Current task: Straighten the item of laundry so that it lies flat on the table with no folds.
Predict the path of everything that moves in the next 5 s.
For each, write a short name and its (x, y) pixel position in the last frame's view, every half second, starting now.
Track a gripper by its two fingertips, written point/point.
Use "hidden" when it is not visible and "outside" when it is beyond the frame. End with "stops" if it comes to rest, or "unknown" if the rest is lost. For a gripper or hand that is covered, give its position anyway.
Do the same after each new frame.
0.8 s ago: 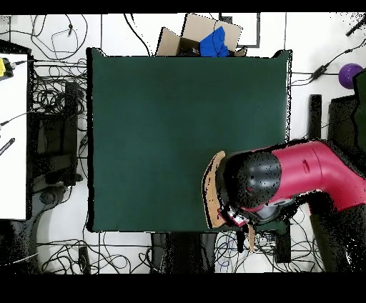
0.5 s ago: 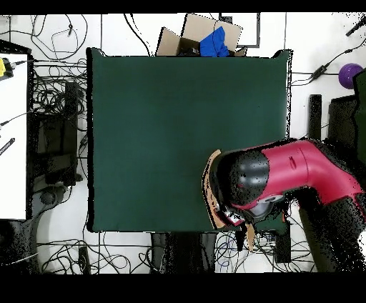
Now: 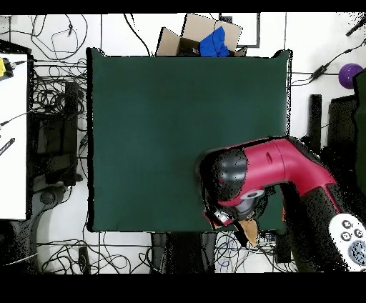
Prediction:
tan towel: (226, 192) (221, 192) (209, 189) (198, 186) (195, 184) (191, 182) (187, 180) (181, 175) (176, 169) (171, 164) (167, 160)
gripper: (230, 218)/(230, 218) (221, 215)/(221, 215) (206, 208)/(206, 208) (197, 202)/(197, 202) (196, 200)/(196, 200) (194, 200)/(194, 200) (188, 199)/(188, 199) (180, 196)/(180, 196) (176, 188)/(176, 188) (166, 179)/(166, 179) (153, 176)/(164, 174)

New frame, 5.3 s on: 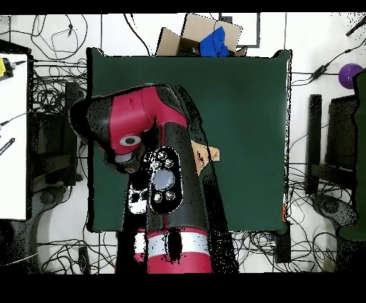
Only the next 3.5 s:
gripper: (153, 176)/(165, 174) (159, 176)/(171, 175) (188, 162)/(202, 163) (223, 149)/(237, 151) (220, 143)/(236, 143) (221, 117)/(237, 116) (215, 111)/(231, 110) (198, 118)/(215, 116)

